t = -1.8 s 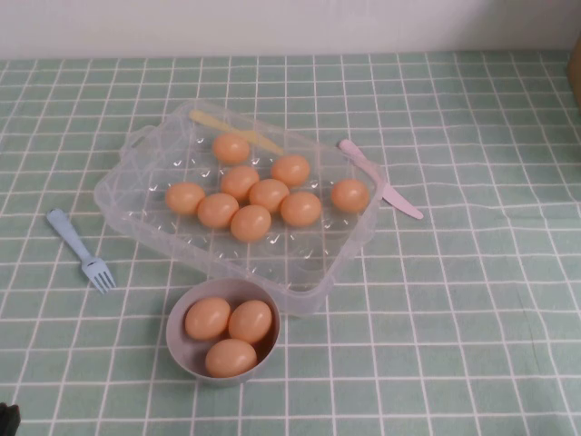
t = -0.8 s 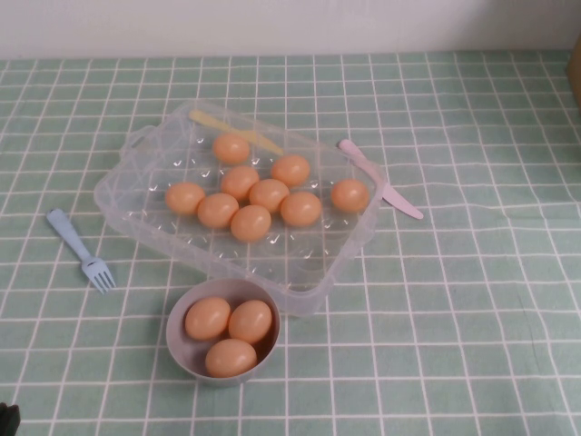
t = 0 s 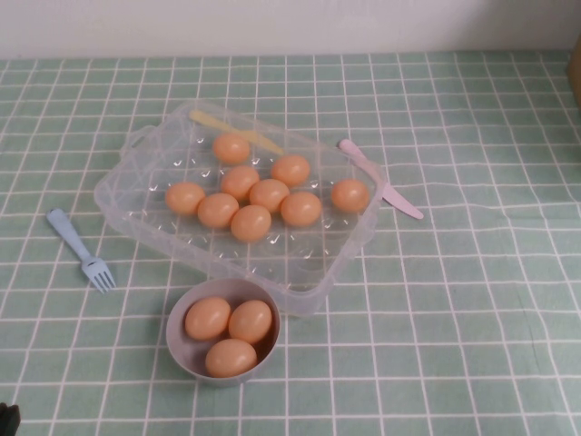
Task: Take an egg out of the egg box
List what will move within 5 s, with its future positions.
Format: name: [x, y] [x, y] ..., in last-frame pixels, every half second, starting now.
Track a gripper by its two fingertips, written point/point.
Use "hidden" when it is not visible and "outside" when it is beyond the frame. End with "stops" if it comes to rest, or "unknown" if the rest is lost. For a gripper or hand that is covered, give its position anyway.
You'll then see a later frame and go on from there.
robot's right gripper: outside outside [437, 276]/[437, 276] [340, 243]/[343, 240] [302, 237]/[316, 208] [294, 232]/[314, 193] [294, 222]/[316, 183] [292, 218]/[314, 180] [290, 218]/[310, 187] [295, 214]/[310, 190] [275, 249]/[297, 225]

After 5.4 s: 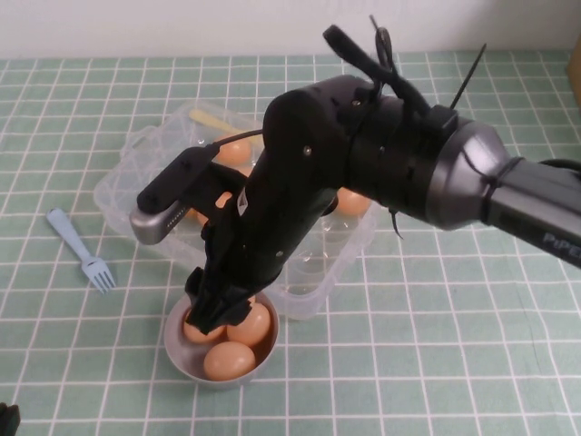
robot's right gripper: [206, 319]/[228, 289] [200, 322]/[222, 295] [204, 319]/[228, 286] [198, 288]/[225, 249] [298, 297]/[301, 293] [457, 410]/[457, 409] outside outside outside outside outside

